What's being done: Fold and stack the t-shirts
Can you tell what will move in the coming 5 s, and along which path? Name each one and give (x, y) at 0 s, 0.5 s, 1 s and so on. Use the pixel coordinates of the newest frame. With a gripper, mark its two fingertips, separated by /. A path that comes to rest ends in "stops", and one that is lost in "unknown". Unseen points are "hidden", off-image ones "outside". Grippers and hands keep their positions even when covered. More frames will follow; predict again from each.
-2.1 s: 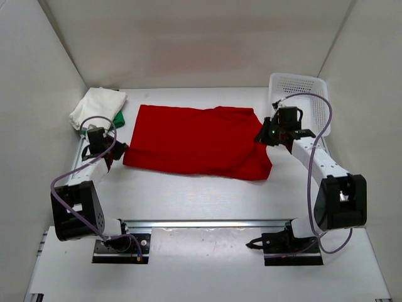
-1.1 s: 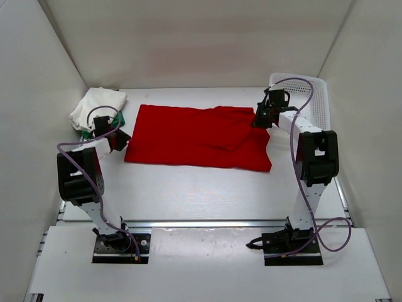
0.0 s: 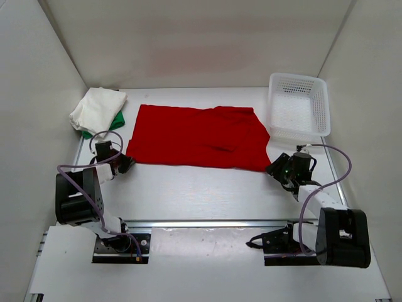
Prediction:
red t-shirt: (199, 137) (199, 137) (198, 142) (196, 154) (196, 154) (196, 154) (196, 154) (196, 154) (196, 154) (195, 158) (193, 165)
robot's left gripper: (134, 161)/(134, 161) (133, 159)/(133, 159) (129, 165)/(129, 165) (120, 190)/(132, 177) (143, 157)/(148, 154) (183, 167)/(188, 166) (185, 174)/(190, 173) (184, 172)/(188, 171) (178, 174)/(182, 172) (170, 186)/(174, 184) (174, 177)/(178, 175)
robot's right gripper: (266, 167)/(272, 172) (268, 166)/(269, 167) (272, 176)/(273, 177) (267, 183)/(273, 188) (251, 160)/(252, 160) (235, 159)/(240, 161) (228, 160)/(233, 162) (216, 130)/(221, 132) (227, 167)/(228, 167) (228, 180)/(229, 180) (226, 139)/(232, 140)

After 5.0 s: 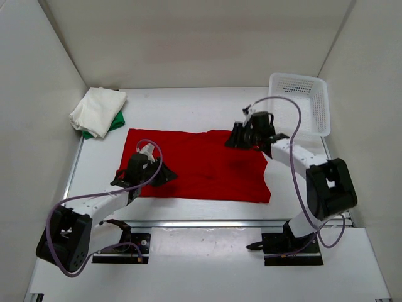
red t-shirt: (193, 165) (193, 165) (193, 165) (193, 166) (192, 167) (192, 167) (192, 167) (192, 167) (197, 160) (202, 155) (201, 155)
robot's left gripper: (173, 178)/(177, 176) (175, 180)/(180, 178) (175, 180)/(180, 178) (175, 181)/(179, 179) (175, 181)/(179, 179) (175, 181)/(179, 179) (175, 182)/(180, 180) (172, 180)/(177, 178) (156, 144)/(160, 140) (141, 127)/(146, 122) (140, 115)/(147, 112)
robot's right gripper: (225, 145)/(231, 146) (236, 129)/(245, 130) (234, 131)/(236, 131) (232, 136)/(235, 136) (243, 147)/(248, 149) (238, 148)/(243, 150) (235, 142)/(240, 144) (236, 138)/(237, 139) (244, 99)/(245, 99) (247, 105)/(249, 106) (244, 107)/(245, 107)

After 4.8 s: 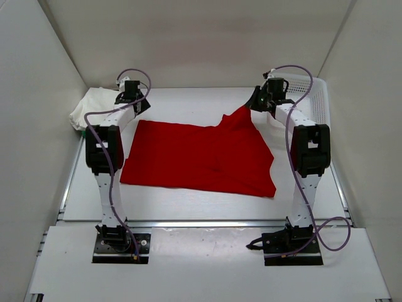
red t-shirt: (202, 155) (201, 156) (201, 156) (201, 156) (200, 157) (197, 159) (199, 168) stops
robot's left gripper: (140, 110)/(146, 107) (138, 120)/(145, 118) (136, 122)/(143, 119) (138, 122)/(143, 121) (142, 122)/(142, 122) (137, 119)/(137, 119) (132, 140)/(132, 140) (125, 154)/(128, 150) (152, 136)/(156, 132) (160, 152)/(163, 149) (160, 147)/(163, 145)
robot's right gripper: (245, 105)/(247, 106) (243, 112)/(244, 112) (242, 114)/(243, 114) (244, 113)/(245, 113) (244, 114)/(246, 115) (249, 138)/(250, 139) (256, 167)/(257, 167) (254, 180)/(257, 181) (240, 160)/(242, 160) (247, 174)/(249, 174) (247, 167)/(249, 167)

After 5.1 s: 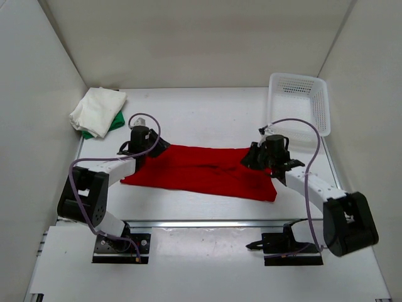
red t-shirt: (199, 169) (199, 169) (198, 172) (199, 175) (200, 176) (200, 176) (193, 165) (185, 153) (178, 142) (175, 137) (179, 135)
robot's left gripper: (166, 147)/(169, 144) (168, 153)/(171, 151) (169, 152)/(172, 150) (168, 153)/(170, 150) (150, 156)/(151, 153) (155, 134)/(158, 131) (160, 147)/(164, 144) (163, 160)/(166, 158) (170, 165)/(173, 164) (170, 165)/(174, 163) (167, 156)/(172, 154)
robot's right gripper: (241, 161)/(244, 162) (230, 164)/(233, 164) (217, 183)/(221, 182) (234, 178)/(235, 178) (249, 189)/(250, 190) (232, 170)/(234, 170) (197, 117)/(199, 117) (197, 128)/(198, 128) (224, 154)/(225, 154) (221, 121)/(224, 122) (187, 162)/(192, 162)

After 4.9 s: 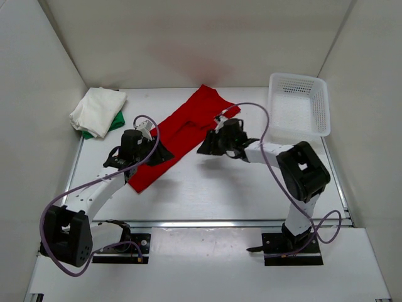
red t-shirt: (179, 135) (179, 135) (200, 143) (209, 147) (209, 148) (209, 153) (210, 141) (212, 132) (212, 131) (212, 131) (207, 134)
robot's left gripper: (168, 157)/(173, 156) (166, 155)/(171, 153) (168, 160)/(174, 159) (171, 187)/(183, 187) (175, 195)/(182, 195) (178, 200)/(178, 200) (185, 159)/(185, 159) (191, 132)/(191, 132) (184, 139)/(188, 137) (193, 161)/(195, 160) (191, 171)/(193, 170)
robot's right gripper: (198, 151)/(204, 151) (170, 161)/(176, 161) (203, 164)/(204, 164) (229, 170)/(235, 172) (225, 201)/(230, 202) (228, 209)/(229, 210) (237, 166)/(238, 167) (236, 138)/(237, 138) (235, 132)/(239, 134) (213, 144)/(214, 144) (209, 138)/(210, 138)

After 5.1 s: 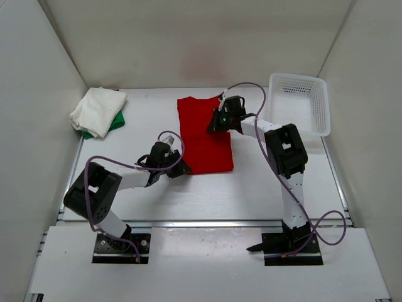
red t-shirt: (205, 135) (205, 135) (205, 135) (204, 138) (202, 155) (202, 145) (204, 139) (194, 133) (160, 124) (127, 115) (107, 109)
robot's left gripper: (189, 171)/(192, 170) (176, 172)/(184, 169) (183, 172)/(187, 170) (184, 174)/(184, 174) (170, 192)/(170, 192) (177, 125)/(177, 125) (173, 125)/(179, 122) (177, 143)/(186, 138) (200, 131)/(200, 131) (130, 82)/(130, 82) (111, 136)/(119, 121)
robot's right gripper: (207, 129)/(208, 129) (225, 149)/(229, 150) (230, 168)/(235, 169) (229, 172)/(230, 172) (225, 199)/(226, 199) (227, 130)/(228, 131) (225, 116)/(231, 119) (219, 139)/(229, 141) (224, 162)/(233, 164) (225, 176)/(234, 177) (215, 183)/(229, 183)

